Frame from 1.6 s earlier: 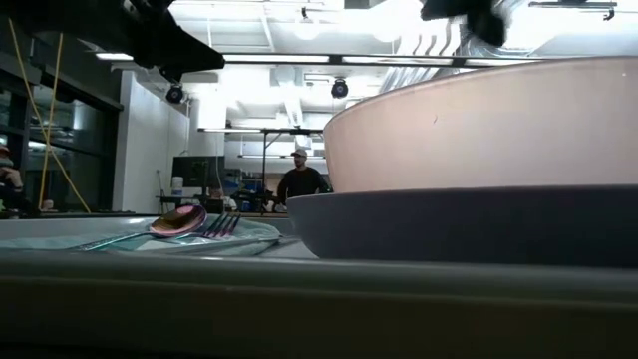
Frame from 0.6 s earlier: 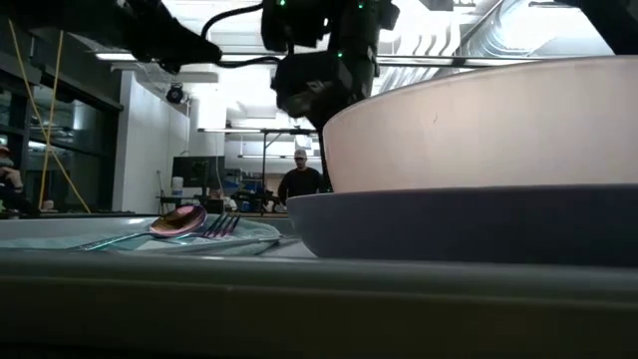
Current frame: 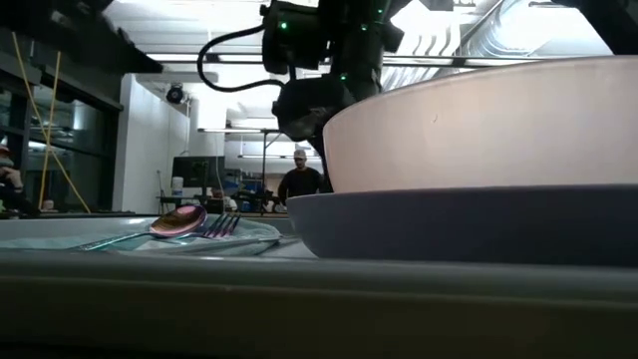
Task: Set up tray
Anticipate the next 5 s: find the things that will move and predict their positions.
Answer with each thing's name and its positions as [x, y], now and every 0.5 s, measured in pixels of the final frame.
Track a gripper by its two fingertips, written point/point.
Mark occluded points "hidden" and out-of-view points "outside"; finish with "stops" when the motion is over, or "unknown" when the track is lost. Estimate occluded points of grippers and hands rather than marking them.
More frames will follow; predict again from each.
pink bowl: [498, 140] [497, 140] [496, 140] [490, 140] stops
dark gray plate: [477, 225] [475, 225] [473, 225] [468, 225] stops
gray tray: [324, 277] [322, 278] [320, 278] [314, 279] stops
iridescent spoon: [155, 228] [153, 228] [151, 228] [143, 229] [137, 229] stops
iridescent fork: [191, 235] [189, 235] [187, 235] [180, 235] [174, 235] stops
light teal napkin: [159, 240] [158, 240] [156, 240] [150, 241] [146, 241] stops
table knife: [227, 244] [225, 244] [223, 244] [217, 244] [212, 241] [206, 240] [208, 243] stops
robot's left gripper: [166, 71]/[161, 68] [153, 75]/[148, 73] [152, 77]/[148, 75] [152, 77]/[148, 75] [152, 78]/[147, 76] [151, 79]/[147, 77] [151, 79]/[146, 78] [151, 79]/[146, 78] [151, 79]/[146, 76] [147, 85]/[141, 80] [169, 88]/[164, 81]
robot's right gripper: [331, 238]/[331, 238] [307, 242]/[307, 242] [308, 262]/[308, 262] [294, 263]/[294, 263] [271, 253]/[271, 253] [257, 245]/[257, 245] [248, 240]/[248, 240] [228, 204]/[228, 204] [275, 154]/[275, 154] [372, 30]/[372, 30] [481, 7]/[481, 7]

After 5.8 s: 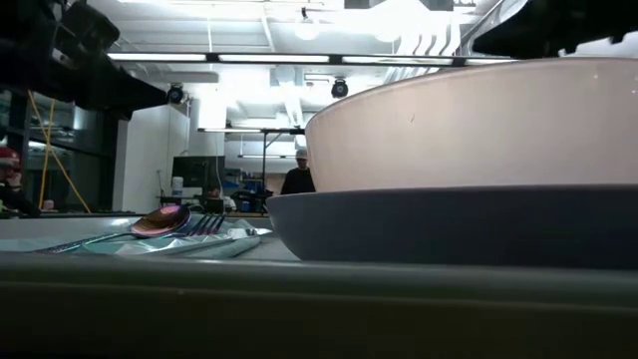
robot's left gripper: [169, 99]/[164, 95] [170, 107]/[165, 105] [166, 119]/[160, 121] [166, 118]/[160, 122] [174, 104]/[170, 108] [175, 97]/[171, 101] [175, 99]/[171, 102] [172, 119]/[167, 123] stops
robot's right gripper: [470, 69]/[470, 69] [469, 86]/[469, 86] [477, 91]/[477, 91] [487, 77]/[487, 77] [487, 91]/[487, 91] [491, 70]/[491, 70] [493, 87]/[493, 87] [493, 127]/[493, 127] stops

